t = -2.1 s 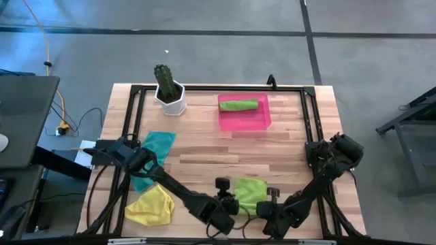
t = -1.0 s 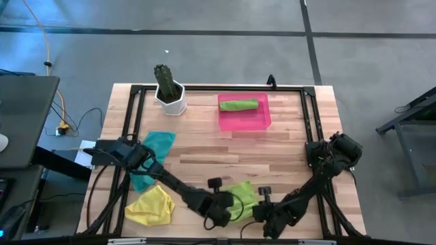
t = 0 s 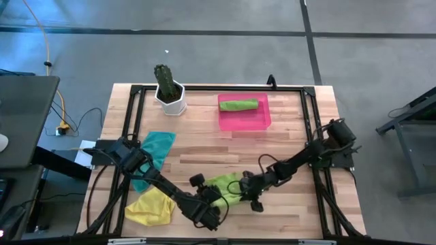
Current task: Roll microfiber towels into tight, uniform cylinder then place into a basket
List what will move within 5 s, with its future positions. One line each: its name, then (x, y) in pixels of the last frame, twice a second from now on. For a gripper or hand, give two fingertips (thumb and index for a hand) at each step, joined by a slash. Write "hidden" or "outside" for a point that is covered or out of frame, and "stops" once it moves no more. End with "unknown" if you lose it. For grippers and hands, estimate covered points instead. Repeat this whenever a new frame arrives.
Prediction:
robot's left gripper: (210, 191)/(210, 191) (214, 200)/(214, 200) (212, 186)/(212, 186) (225, 201)/(225, 201) (229, 210)/(229, 210) (226, 210)/(226, 210) stops
robot's right gripper: (240, 201)/(240, 201) (245, 202)/(245, 202) (246, 201)/(246, 201) (246, 200)/(246, 200) (246, 198)/(246, 198) (245, 198)/(245, 198) (246, 199)/(243, 194) (254, 203)/(250, 198) (253, 206)/(249, 202) (246, 199)/(243, 195) (245, 199)/(241, 194)

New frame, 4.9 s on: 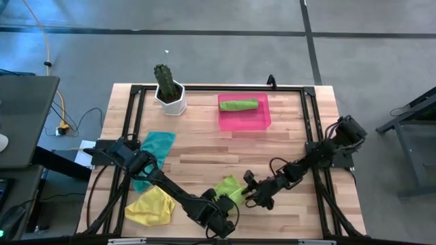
robot's left gripper: (225, 211)/(225, 211) (225, 211)/(225, 211) (228, 213)/(228, 213) (221, 207)/(221, 207) (226, 201)/(226, 201) (227, 198)/(227, 198) (219, 203)/(219, 203) stops
robot's right gripper: (245, 199)/(242, 195) (245, 198)/(239, 190) (242, 191)/(241, 188) (245, 192)/(244, 192) (242, 188)/(242, 188) (240, 188)/(240, 188) (239, 188)/(238, 187) (241, 187)/(236, 180) (242, 193)/(237, 189) (240, 193)/(235, 188) (238, 191)/(232, 182)

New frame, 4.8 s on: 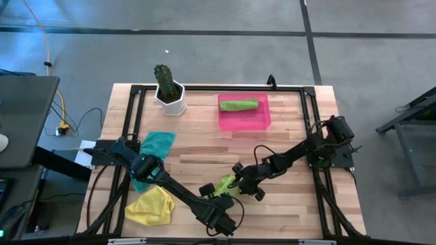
light green towel: (225, 187) (224, 186) (225, 180) (226, 175) (228, 173) (230, 173) (230, 173) (230, 174) (229, 175) (224, 174) (227, 166)
robot's left gripper: (216, 205)/(216, 205) (217, 203)/(217, 203) (208, 197)/(208, 197) (216, 186)/(216, 186) (221, 179)/(221, 184) (226, 171)/(226, 179) (225, 173)/(226, 182) (226, 177)/(226, 184) (222, 181)/(222, 181) (215, 188)/(215, 188) (220, 174)/(220, 174)
robot's right gripper: (239, 193)/(232, 185) (237, 188)/(234, 182) (236, 184)/(236, 183) (236, 176)/(236, 176) (236, 174)/(236, 173) (236, 174)/(236, 174) (238, 174)/(238, 173) (238, 174)/(238, 173) (250, 175)/(250, 173) (270, 188)/(267, 183) (264, 167)/(264, 160)

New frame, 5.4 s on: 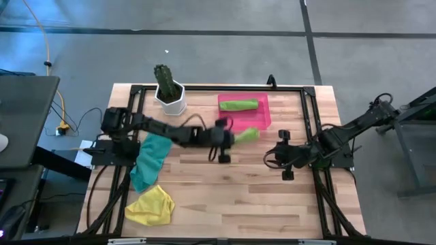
light green towel: (245, 136) (240, 106) (238, 113) (236, 112) (236, 110) (236, 110) (235, 112) stops
hand on the left: outside outside (197, 242)/(202, 235) (193, 239)/(202, 229) (192, 235)/(202, 224) (201, 231)/(203, 222) outside outside outside outside outside
robot's left gripper: (238, 143)/(238, 143) (233, 110)/(233, 111) (232, 115)/(232, 115) (232, 113)/(232, 113) (232, 109)/(232, 112) (232, 105)/(232, 113) (229, 104)/(229, 113) (231, 105)/(232, 115) (196, 135)/(201, 145) (161, 153)/(169, 160) (155, 146)/(163, 153)

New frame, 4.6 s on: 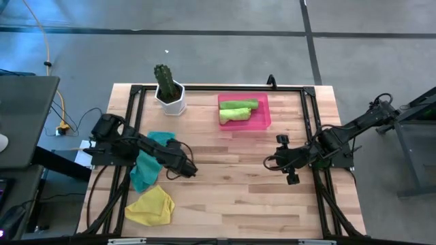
teal towel: (151, 159) (154, 159) (170, 161) (192, 165) (192, 166) (193, 166) (205, 173) (208, 175) stops
robot's left gripper: (157, 151)/(165, 157) (156, 145)/(163, 152) (180, 147)/(186, 154) (223, 169)/(225, 176) (216, 151)/(219, 157) (207, 151)/(210, 156) (224, 167)/(226, 173) (235, 178)/(235, 185) (194, 189)/(193, 196) (186, 186)/(183, 194) (187, 188)/(184, 194)
robot's right gripper: (270, 168)/(269, 161) (270, 168)/(268, 161) (270, 168)/(268, 161) (270, 168)/(268, 161) (270, 168)/(268, 161) (270, 168)/(268, 161) (270, 168)/(268, 161) (265, 171)/(263, 164) (252, 171)/(251, 164) (238, 184)/(237, 177) (241, 192)/(239, 186)

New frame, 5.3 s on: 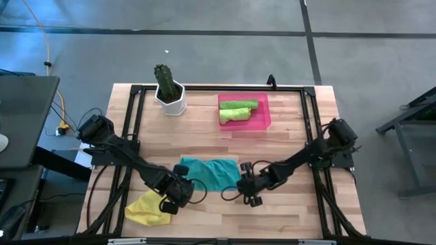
teal towel: (208, 175) (208, 175) (206, 175) (202, 173) (201, 174) (203, 177) (205, 180) (207, 174) (210, 162) (213, 149) (218, 142)
robot's left gripper: (185, 190)/(183, 195) (183, 192)/(181, 198) (186, 188)/(185, 194) (206, 183)/(206, 189) (213, 174)/(215, 180) (202, 173)/(204, 179) (190, 173)/(192, 179) (189, 175)/(189, 175) (180, 155)/(180, 155) (187, 138)/(187, 138) (186, 130)/(186, 130)
robot's right gripper: (240, 190)/(239, 184) (238, 184)/(238, 181) (234, 185)/(234, 185) (223, 179)/(223, 179) (216, 177)/(216, 177) (216, 179)/(216, 179) (217, 176)/(217, 176) (220, 177)/(220, 177) (230, 157)/(230, 157) (243, 145)/(243, 145) (244, 135)/(244, 135)

